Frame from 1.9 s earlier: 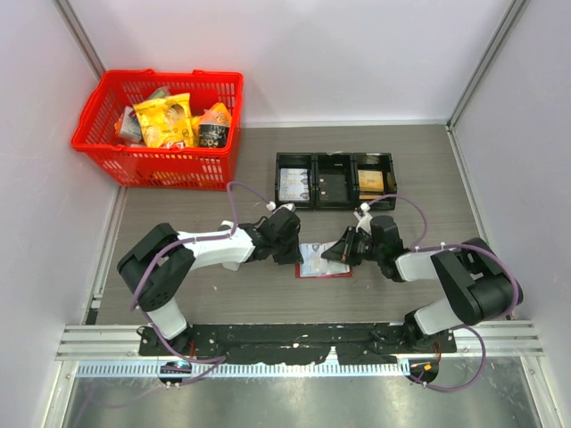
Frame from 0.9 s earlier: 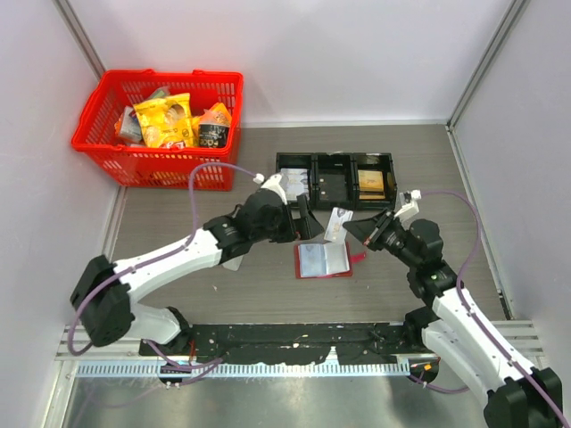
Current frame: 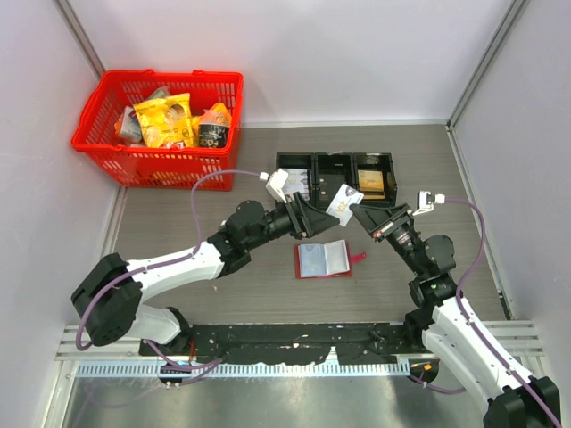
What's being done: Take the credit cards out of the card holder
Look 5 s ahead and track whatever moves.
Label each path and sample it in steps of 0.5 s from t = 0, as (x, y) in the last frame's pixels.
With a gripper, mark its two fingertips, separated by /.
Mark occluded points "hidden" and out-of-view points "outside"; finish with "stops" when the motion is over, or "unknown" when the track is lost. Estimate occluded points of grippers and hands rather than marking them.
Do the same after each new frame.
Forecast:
white credit card: (344, 204) (344, 205) (321, 191) (296, 189) stops
robot's left gripper: (330, 219)/(337, 218) (335, 214)/(336, 214) (310, 198)/(310, 198) (289, 195)/(289, 195) (287, 185)/(287, 185) (292, 192)/(292, 192) (289, 188)/(294, 193) (276, 157)/(297, 171) (246, 184)/(273, 185) (196, 202)/(228, 204) (215, 211)/(245, 214)
robot's right gripper: (352, 205)/(352, 205) (351, 206)/(351, 206) (350, 211)/(356, 213) (350, 221)/(366, 220) (351, 228)/(369, 225) (352, 230)/(370, 226) (352, 231)/(371, 227) (352, 232)/(373, 230) (344, 242)/(366, 242) (315, 266)/(333, 259) (303, 271)/(324, 262)

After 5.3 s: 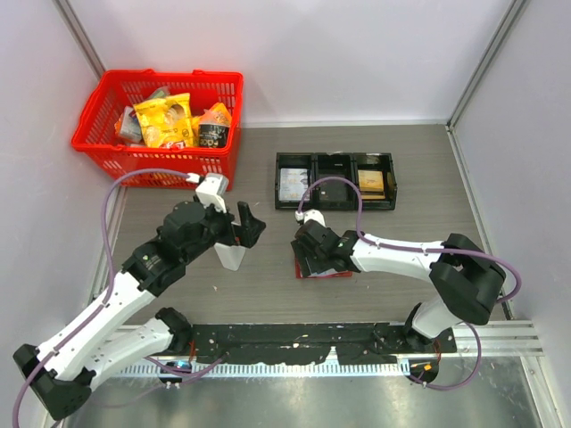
robot's left gripper: (235, 216)/(264, 222) (260, 226)/(289, 237) (279, 234)/(308, 242) (292, 245)/(317, 242) (297, 241)/(317, 236) (304, 243)/(324, 238) (306, 250)/(325, 243) (309, 249)/(328, 241) (310, 254)/(328, 247) (294, 239)/(314, 232) (287, 244)/(308, 238)
robot's right gripper: (304, 269)/(324, 260) (304, 267)/(322, 261) (312, 262)/(325, 260) (313, 261)/(324, 260) (317, 260)/(323, 260) (318, 259)/(323, 260) (318, 259)/(322, 259) (315, 259)/(323, 259) (321, 263)/(336, 261) (311, 270)/(324, 264) (312, 271)/(328, 264)

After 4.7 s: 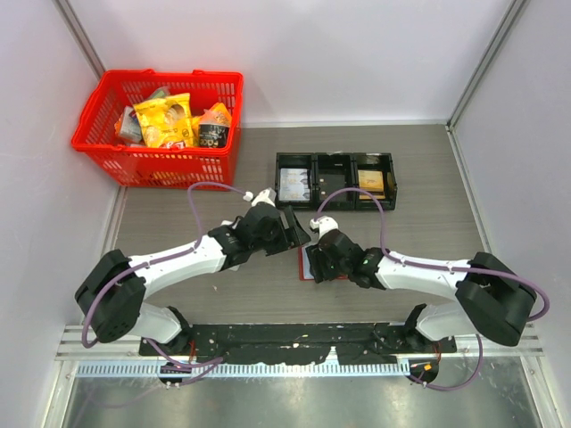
robot's left gripper: (288, 244)/(309, 237) (287, 248)/(308, 242) (292, 251)/(308, 246) (302, 248)/(318, 243) (303, 238)/(325, 233) (313, 237)/(330, 234) (317, 243)/(330, 240) (330, 247)/(343, 244) (341, 245)/(355, 240) (310, 230)/(321, 227) (305, 256)/(312, 255)
robot's right gripper: (312, 271)/(327, 264) (314, 270)/(327, 264) (317, 262)/(324, 260) (316, 260)/(321, 260) (316, 260)/(321, 260) (316, 260)/(321, 260) (313, 262)/(326, 261) (329, 252)/(345, 250) (336, 257)/(350, 256) (327, 264)/(334, 265) (322, 264)/(327, 265)

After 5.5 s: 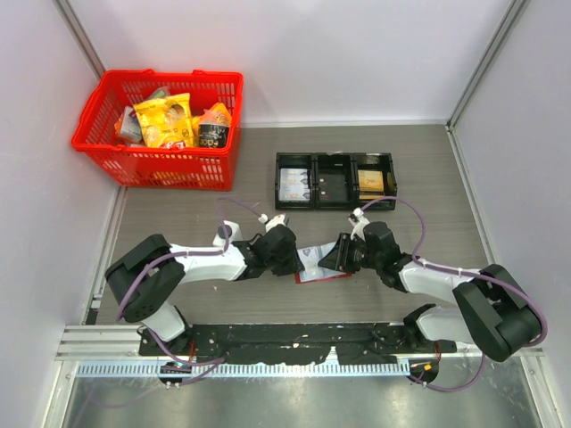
red card holder: (322, 262) (321, 263) (322, 263) (322, 263) (322, 263) (321, 261) (318, 264) (315, 267) (310, 270) stops
white credit card: (310, 263) (309, 263) (310, 263) (310, 263) (310, 263) (307, 262) (305, 265) (302, 266) (298, 268) stops
robot's left gripper: (299, 268)/(303, 267) (297, 263)/(303, 262) (299, 264)/(302, 264) (300, 264)/(301, 264) (300, 264)/(300, 264) (296, 265)/(296, 265) (294, 267)/(294, 267) (291, 269)/(291, 269) (287, 268)/(287, 268) (280, 262)/(287, 261) (283, 264)/(289, 264)
robot's right gripper: (319, 263)/(324, 264) (317, 260)/(322, 261) (313, 261)/(317, 261) (318, 258)/(322, 259) (317, 260)/(320, 261) (312, 257)/(315, 258) (312, 261)/(313, 261) (308, 265)/(310, 266) stops

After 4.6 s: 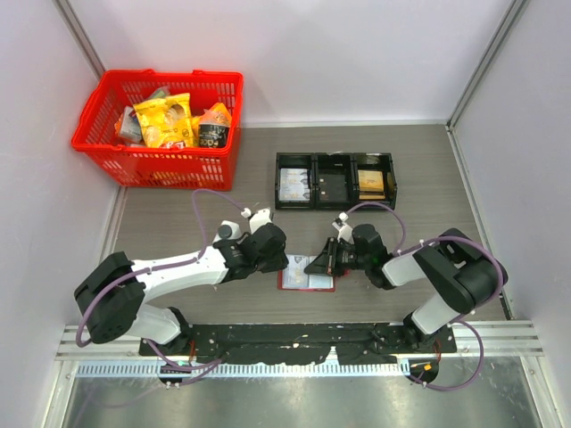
red card holder: (307, 273) (310, 273) (313, 273) (314, 273) (315, 274) stops
white credit card: (296, 270) (300, 270) (302, 270) (304, 270) (306, 271) (308, 271) (314, 272) (323, 271) (335, 263) (340, 239) (345, 220)
robot's left gripper: (280, 261)/(287, 260) (285, 268)/(288, 267) (291, 267)/(291, 267) (294, 266)/(294, 266) (295, 266)/(295, 266) (297, 266)/(297, 266) (299, 266)/(299, 266) (299, 266)/(299, 266) (290, 258)/(302, 256) (301, 240)/(320, 235) (328, 238)/(340, 236)
robot's right gripper: (305, 270)/(306, 271) (308, 267)/(311, 268) (311, 265)/(315, 266) (313, 266)/(318, 268) (315, 269)/(317, 270) (317, 269)/(317, 269) (323, 270)/(323, 270) (333, 270)/(333, 270) (343, 263)/(343, 263) (349, 232)/(349, 232) (354, 223)/(354, 223)

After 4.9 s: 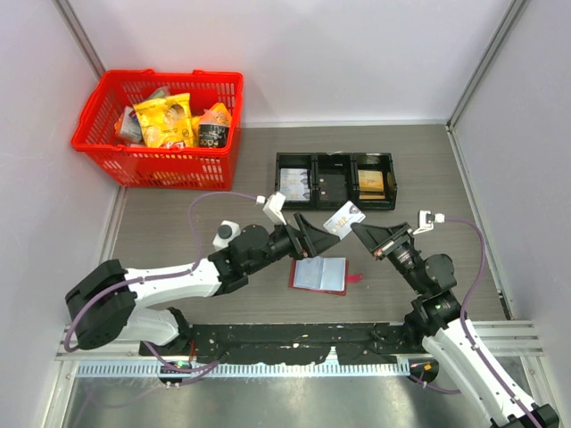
white credit card: (344, 219) (346, 220) (344, 220) (307, 196) (293, 187) (292, 185) stops
robot's left gripper: (324, 238)/(338, 237) (335, 231)/(343, 230) (338, 228)/(338, 228) (303, 206)/(303, 206) (289, 195)/(289, 195) (292, 190)/(292, 190) (294, 194)/(294, 194) (292, 191)/(303, 191) (260, 163)/(290, 164) (217, 213)/(246, 207) (187, 225)/(219, 222)
robot's right gripper: (353, 224)/(353, 224) (354, 224)/(354, 224) (353, 225)/(353, 227) (346, 234)/(359, 243) (352, 253)/(376, 261) (375, 214)/(406, 216) (409, 206)/(448, 211) (400, 209)/(438, 211) (377, 217)/(411, 217) (350, 234)/(377, 234) (313, 262)/(340, 257)

